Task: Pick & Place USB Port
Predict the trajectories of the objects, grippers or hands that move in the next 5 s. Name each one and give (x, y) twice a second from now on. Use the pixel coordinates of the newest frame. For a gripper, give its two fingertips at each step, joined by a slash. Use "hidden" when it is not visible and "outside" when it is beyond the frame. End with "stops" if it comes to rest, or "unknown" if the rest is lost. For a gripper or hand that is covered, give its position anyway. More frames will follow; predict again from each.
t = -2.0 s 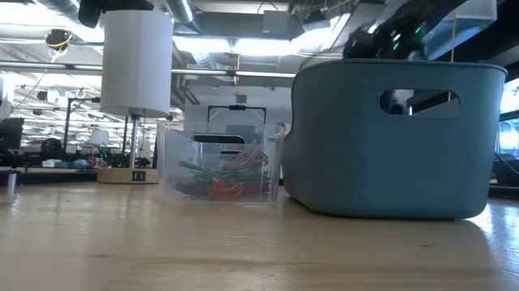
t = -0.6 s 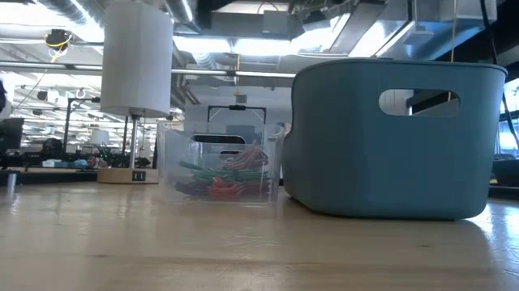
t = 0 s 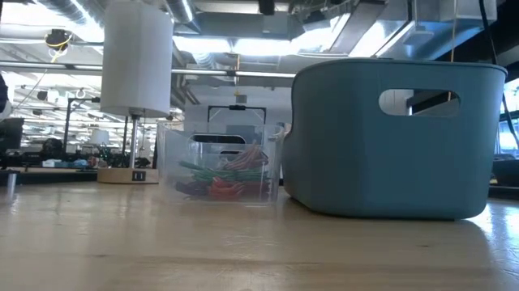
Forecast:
white coiled USB cable: hidden hidden hidden (220, 47) (219, 85) (225, 121) (233, 145) (237, 142) (236, 138) (228, 151) (226, 156)
clear plastic bin: (221, 164) (221, 164) (221, 164) (221, 164) (221, 164) (229, 164) (238, 162) (238, 162) (235, 163) stops
teal plastic basket: (392, 138) (392, 138) (392, 138) (392, 138) (392, 138) (402, 139) (414, 139) stops
robot's left gripper: outside outside outside (252, 37)/(252, 36) (231, 91)/(231, 90) (230, 161)/(231, 161) (236, 170)/(237, 169) (232, 171)/(234, 168) (235, 152)/(248, 135) (231, 67)/(239, 46) outside
robot's right gripper: outside outside outside outside/(369, 2) outside/(369, 8) outside/(370, 11) outside/(370, 11) outside/(370, 11) outside/(370, 11) outside/(370, 11) outside

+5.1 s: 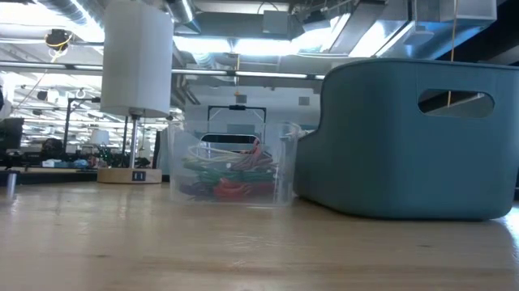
robot's left gripper: outside outside outside (143, 25)/(143, 25) (153, 78)/(153, 78) (144, 118)/(144, 118) (140, 137)/(140, 137) (139, 134)/(139, 133) (143, 93)/(143, 93) (141, 75)/(140, 75) (127, 63)/(126, 63)
robot's right gripper: outside outside outside (407, 8)/(407, 8) (389, 62)/(389, 62) (391, 104)/(391, 104) (396, 130)/(396, 130) (396, 131)/(396, 132) (399, 94)/(399, 97) (400, 72)/(399, 75) (409, 62)/(407, 66)

